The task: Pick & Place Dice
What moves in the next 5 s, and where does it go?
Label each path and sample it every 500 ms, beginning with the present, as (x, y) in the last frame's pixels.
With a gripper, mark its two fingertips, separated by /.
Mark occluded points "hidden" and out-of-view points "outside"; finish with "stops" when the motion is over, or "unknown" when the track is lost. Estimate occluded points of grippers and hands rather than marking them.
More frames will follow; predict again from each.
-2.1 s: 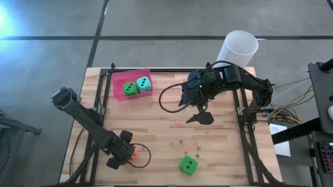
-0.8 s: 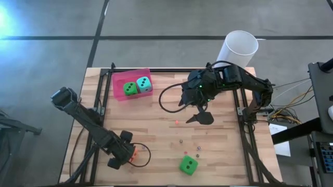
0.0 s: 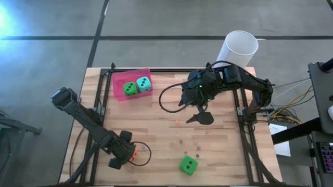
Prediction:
large orange die: (131, 154) (131, 149) (134, 135) (138, 114) (134, 96) (127, 79) (124, 72) (126, 72) (126, 73) (127, 75) (128, 76)
robot's left gripper: (129, 145)/(124, 159) (128, 141)/(126, 155) (133, 127)/(134, 139) (135, 108)/(138, 118) (129, 85)/(135, 93) (116, 71)/(124, 78) (118, 69)/(126, 76) (120, 68)/(127, 77) (121, 70)/(127, 79) stops

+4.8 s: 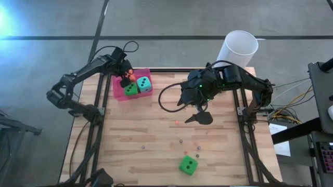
robot's right gripper: (186, 122)/(179, 106) (186, 122)/(179, 106) (186, 122)/(179, 106) (186, 122)/(179, 106) (184, 118)/(175, 101) (176, 114)/(168, 98) (160, 93)/(158, 77) (148, 86)/(149, 72) (149, 91)/(148, 76) (149, 94)/(148, 81) (150, 81)/(150, 76)

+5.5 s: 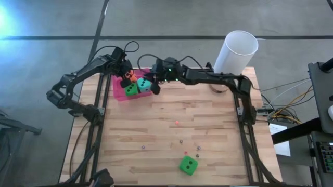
large orange die: (129, 76) (130, 77) (130, 77) (131, 78) (132, 79) (133, 80) (134, 80) (133, 81) (132, 82) (129, 85) (123, 87)
pink plastic bin: (132, 84) (133, 85) (133, 86) (134, 86) (135, 88) (135, 89) stops
robot's right gripper: (143, 77)/(144, 76) (137, 72)/(137, 72) (136, 76)/(136, 75) (136, 77)/(136, 77) (134, 79)/(134, 79) (133, 79)/(133, 79) (134, 81)/(135, 80) (132, 78)/(132, 77) (133, 79)/(133, 79) (134, 80)/(134, 79) (134, 76)/(134, 75)

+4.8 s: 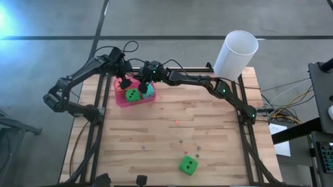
large green die: (188, 165) (188, 165) (188, 165) (188, 165) (188, 165) (188, 165) (188, 165) (186, 164) (179, 161) (176, 159) (176, 159)
robot's left gripper: (128, 73)/(131, 83) (123, 70)/(127, 81) (121, 69)/(126, 81) (128, 76)/(130, 89) (131, 79)/(132, 93) stops
robot's right gripper: (133, 77)/(133, 76) (138, 74)/(138, 73) (154, 77)/(154, 77) (171, 92)/(171, 91) (183, 118)/(183, 117) (191, 145)/(191, 144) (202, 172)/(202, 171) (201, 173)/(202, 172) (191, 162)/(191, 161) (182, 150)/(182, 150) (183, 149)/(183, 149)

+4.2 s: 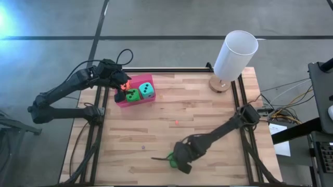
large green die: (176, 159) (176, 159) (176, 159) (176, 159) (174, 156) (167, 147) (160, 138) (158, 136) (158, 136) (158, 136) (157, 132)
robot's left gripper: (131, 80)/(132, 93) (131, 80)/(132, 93) (131, 80)/(132, 93) (131, 80)/(133, 92) (131, 80)/(133, 92) (130, 81)/(132, 93) (127, 84)/(129, 96) (124, 83)/(125, 95) stops
robot's right gripper: (186, 158)/(186, 157) (180, 147)/(180, 146) (186, 156)/(186, 156) (186, 171)/(186, 170) (178, 166)/(178, 166) (174, 154)/(174, 154) (166, 136)/(166, 135) (165, 130)/(165, 129) (165, 145)/(165, 145) (159, 145)/(159, 144) (159, 135)/(159, 134)

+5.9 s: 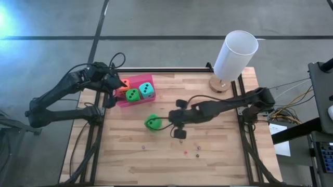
robot's left gripper: (127, 87)/(126, 100) (139, 101)/(135, 113) (150, 112)/(144, 124) (155, 112)/(150, 124) (155, 116)/(149, 127) (155, 116)/(150, 127) (155, 116)/(150, 128) (155, 115)/(150, 127) stops
robot's right gripper: (171, 121)/(171, 120) (187, 115)/(187, 114) (192, 113)/(192, 113) stops

